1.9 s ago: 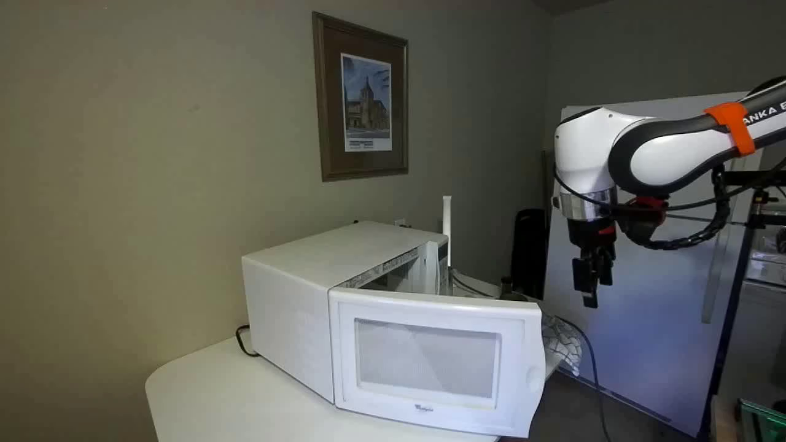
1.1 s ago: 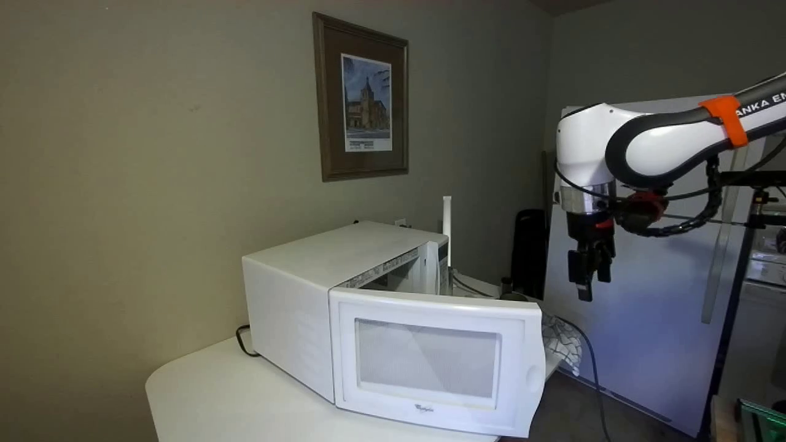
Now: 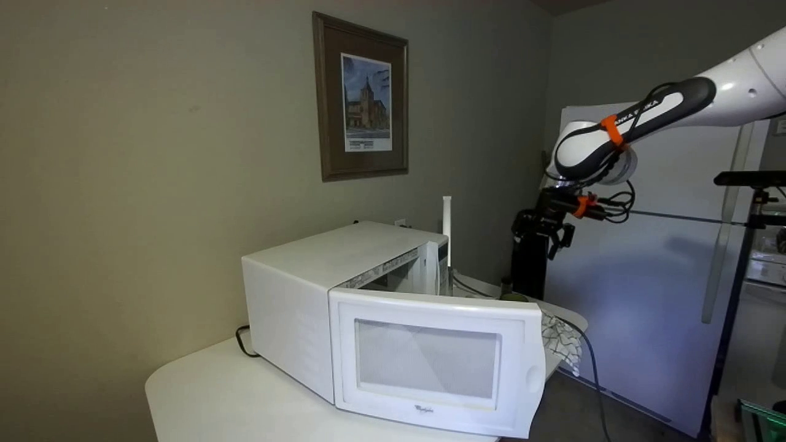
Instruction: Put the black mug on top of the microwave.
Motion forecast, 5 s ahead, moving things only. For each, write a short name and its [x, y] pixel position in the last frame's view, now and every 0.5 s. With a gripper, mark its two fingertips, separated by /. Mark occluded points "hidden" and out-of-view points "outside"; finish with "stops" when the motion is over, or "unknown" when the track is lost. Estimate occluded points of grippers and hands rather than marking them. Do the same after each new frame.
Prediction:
gripper: [548, 258]/[518, 252] [543, 262]/[511, 252] [518, 274]/[491, 260] [512, 288]/[488, 273] [513, 300]/[489, 286] [506, 312]/[484, 297] [507, 319]/[485, 306] [511, 325]/[490, 313] [505, 325]/[493, 318] [499, 321]/[497, 320] [493, 314]/[490, 313]

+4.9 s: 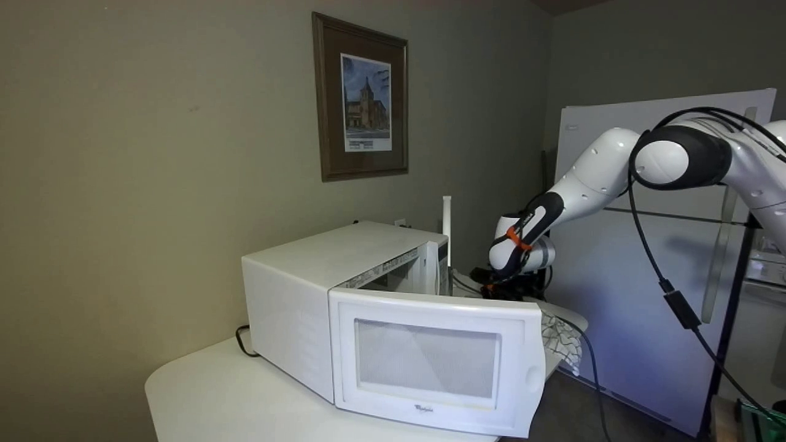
black mug: hidden hidden [508, 275] [508, 220] [499, 207] [462, 206] [430, 205] [422, 215] [410, 215] [398, 207] [398, 212]
gripper: [495, 318]/[493, 316] [490, 309]/[487, 308] [507, 286]/[504, 285] [510, 227]/[506, 226] [503, 216]/[500, 216] [482, 214]/[479, 214] [436, 215]/[433, 215] [434, 223]/[431, 223] [414, 227]/[411, 227] [401, 215]/[398, 215] [403, 224]/[400, 223]

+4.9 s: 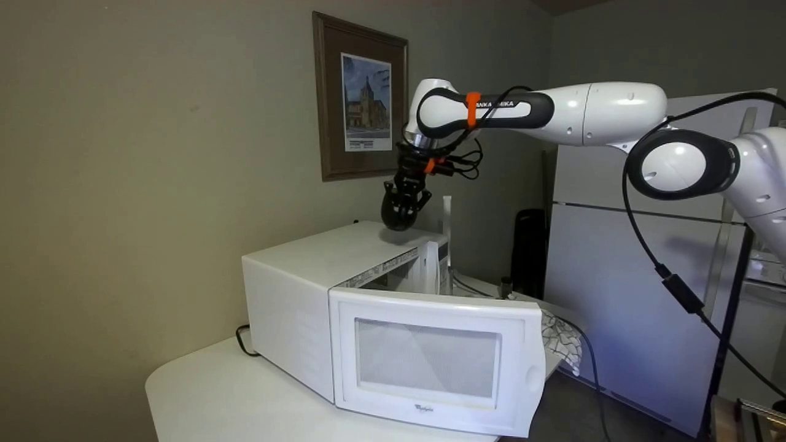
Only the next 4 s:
black mug: [398, 211] [398, 219] [396, 223] stops
gripper: [402, 221]/[399, 220] [403, 233]/[400, 233] [403, 231]/[400, 231] [400, 236]/[397, 235] [398, 235]/[395, 235] [399, 236]/[395, 236] [404, 232]/[388, 230] [410, 222]/[382, 218] [409, 211]/[380, 206]

